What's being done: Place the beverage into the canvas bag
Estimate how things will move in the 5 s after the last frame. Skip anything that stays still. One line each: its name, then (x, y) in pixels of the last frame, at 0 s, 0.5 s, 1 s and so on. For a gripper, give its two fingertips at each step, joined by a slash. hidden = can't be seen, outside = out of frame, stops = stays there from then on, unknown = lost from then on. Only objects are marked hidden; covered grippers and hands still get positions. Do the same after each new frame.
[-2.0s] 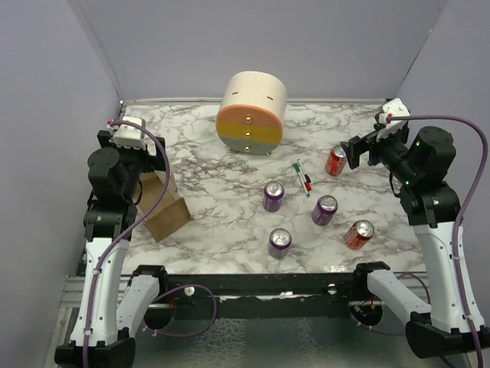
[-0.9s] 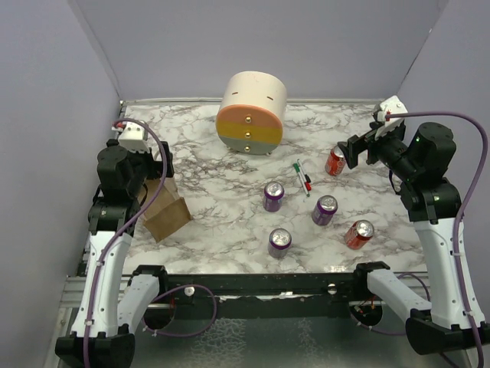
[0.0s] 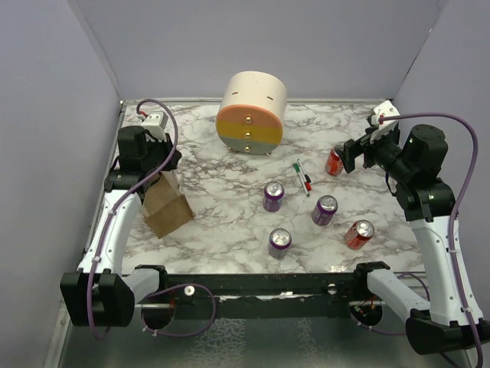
brown canvas bag: (164, 199) (203, 182) (224, 187) stops
purple soda can: (273, 197) (273, 197) (273, 197) (273, 197) (273, 197) (273, 197) (273, 197) (273, 196) (275, 186) (255, 175) (236, 164)
robot's left gripper: (179, 153)/(180, 153) (226, 161)/(227, 161) (258, 170)/(262, 173) (246, 159)/(264, 177) (203, 137)/(226, 157) (184, 128)/(209, 144) (172, 127)/(198, 140) (171, 132)/(197, 145) (173, 143)/(198, 153) (177, 147)/(199, 156) (180, 150)/(199, 157)
robot's right gripper: (337, 147)/(366, 129) (329, 158)/(354, 137) (320, 171)/(338, 149) (314, 179)/(328, 156) (285, 196)/(293, 172) (272, 206)/(278, 182) (270, 206)/(274, 185) (268, 200)/(272, 185) (270, 187)/(276, 170) (270, 139)/(279, 118) (231, 145)/(237, 124)

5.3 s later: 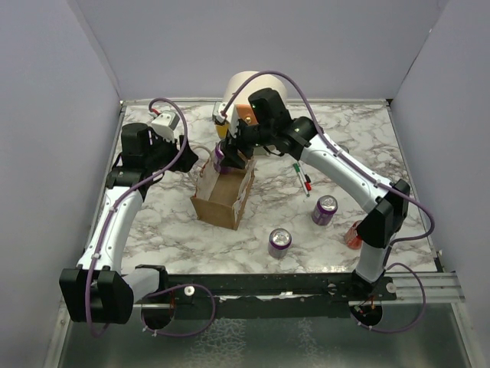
brown canvas bag: (224, 187) (225, 188) (233, 189) (238, 191) stops
purple soda can: (224, 158) (235, 175) (245, 180) (241, 174) (235, 172) (236, 176) stops
robot's left gripper: (181, 152)/(197, 156) (186, 150)/(200, 154) (199, 159)/(200, 160) (205, 167)/(206, 167) stops
robot's right gripper: (220, 162)/(225, 143) (230, 182)/(234, 165) (239, 185)/(242, 167) (235, 180)/(239, 161) (226, 177)/(231, 160) (229, 182)/(235, 166) (230, 180)/(237, 164) (230, 183)/(238, 168) (230, 183)/(238, 169) (230, 183)/(238, 167) (226, 180)/(236, 161)

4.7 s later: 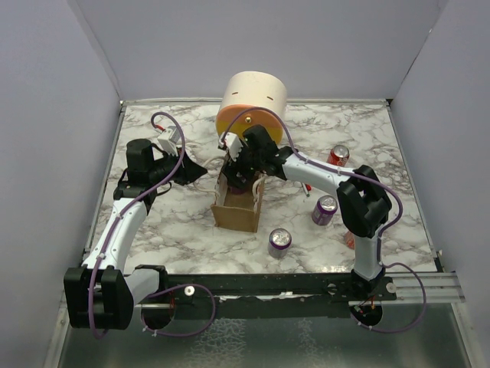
purple soda can: (325, 210) (325, 210) (325, 210) (325, 210) (325, 210) (325, 210) (325, 210) (325, 209) (322, 184) (304, 148) (265, 143)
robot's right gripper: (228, 183)/(238, 165) (225, 173)/(234, 153) (229, 154)/(241, 132) (288, 139)/(305, 119) (310, 194)/(325, 174) (315, 211)/(329, 191) (318, 213)/(332, 196) (321, 210)/(331, 198) (319, 188)/(330, 175) (310, 145)/(321, 130) (261, 143)/(267, 124)

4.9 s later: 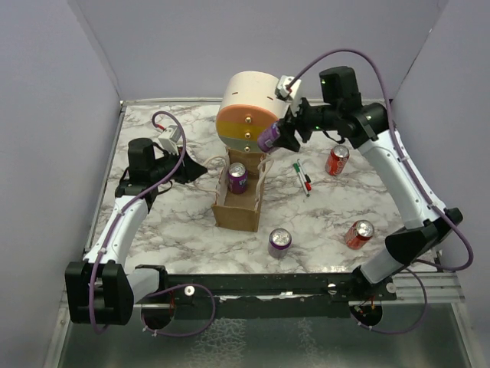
purple soda can: (272, 137) (245, 159) (245, 173) (255, 176) (257, 176) (257, 176) (256, 176) (250, 182) (243, 188) (238, 192) (237, 193)
robot's right gripper: (274, 141)/(282, 122) (238, 164)/(242, 145) (242, 181)/(247, 164) (247, 178)/(254, 161) (246, 181)/(253, 164) (248, 178)/(255, 162) (247, 178)/(254, 163) (244, 183)/(249, 169) (236, 192)/(241, 177) (234, 194)/(241, 180) (230, 195)/(238, 182)

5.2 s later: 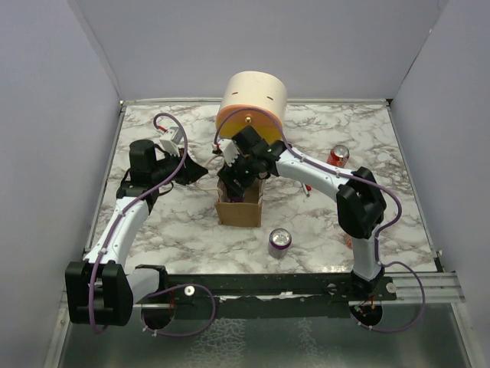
robot's right gripper: (228, 196)/(237, 183) (226, 197)/(236, 182) (223, 194)/(234, 177) (225, 182)/(236, 161) (249, 150)/(263, 125) (318, 130)/(341, 117) (332, 152)/(355, 144) (328, 162)/(347, 155) (330, 157)/(344, 152) (331, 158)/(345, 152) (335, 145)/(350, 138)

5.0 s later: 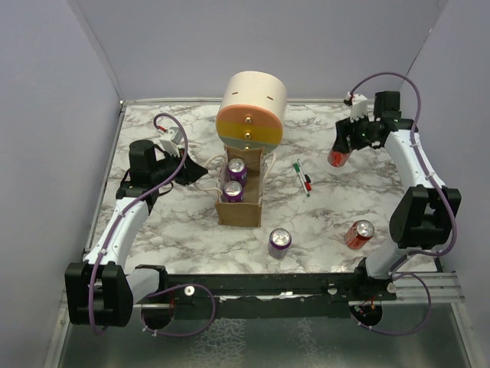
red soda can: (341, 152) (315, 133) (288, 120) (265, 141) (243, 163) (254, 172) (256, 177) (256, 181) (255, 185) (253, 190) (252, 190)
robot's right gripper: (335, 148)/(349, 141) (322, 119)/(337, 109) (286, 119)/(298, 105) (254, 141)/(262, 124) (238, 164)/(244, 148) (246, 174)/(252, 158) (248, 178)/(253, 162) (247, 183)/(252, 168) (246, 187)/(251, 172) (246, 191)/(251, 176) (245, 192)/(251, 175)

